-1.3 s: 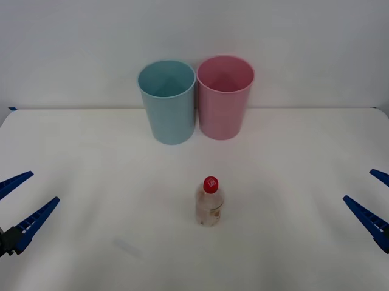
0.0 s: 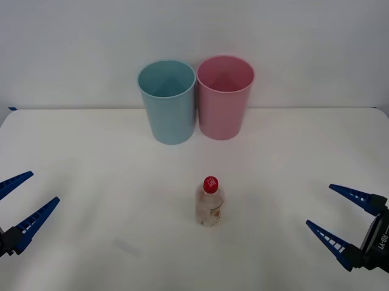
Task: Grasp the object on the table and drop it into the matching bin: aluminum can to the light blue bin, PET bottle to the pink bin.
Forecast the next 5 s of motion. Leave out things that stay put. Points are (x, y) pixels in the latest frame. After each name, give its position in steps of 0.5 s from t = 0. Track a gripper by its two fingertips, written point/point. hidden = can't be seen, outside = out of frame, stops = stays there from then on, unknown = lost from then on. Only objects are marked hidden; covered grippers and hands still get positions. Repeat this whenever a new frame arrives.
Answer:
PET bottle with red cap: (210, 203) (210, 203) (210, 203) (210, 203) (210, 203) (209, 201) (209, 200) (211, 193) (218, 185) (230, 161) (246, 127)
robot's right gripper: (312, 222)/(333, 189) (281, 226)/(298, 190) (252, 224)/(270, 189) (233, 222)/(252, 189) (216, 220)/(236, 188) (201, 217)/(220, 186) (192, 213)/(210, 182) (199, 201)/(204, 192) (203, 192)/(208, 185) (214, 172)/(219, 165) (225, 137)/(231, 130)

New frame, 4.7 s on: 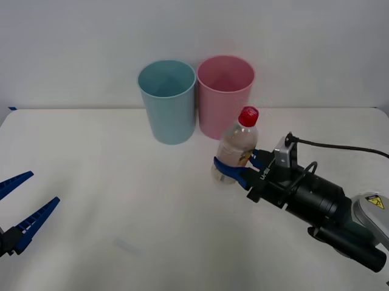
PET bottle with red cap: (236, 147) (253, 106) (267, 62) (255, 34) (239, 22) (228, 43) (223, 83) (218, 98) stops
robot's right gripper: (218, 155)/(224, 149) (233, 116)/(240, 110) (245, 74)/(252, 68) (239, 45)/(246, 40) (226, 33)/(233, 29) (215, 36)/(222, 32) (203, 42)/(231, 26) (206, 48)/(235, 31) (224, 70)/(253, 50) (257, 111)/(284, 87) (277, 154)/(303, 125)

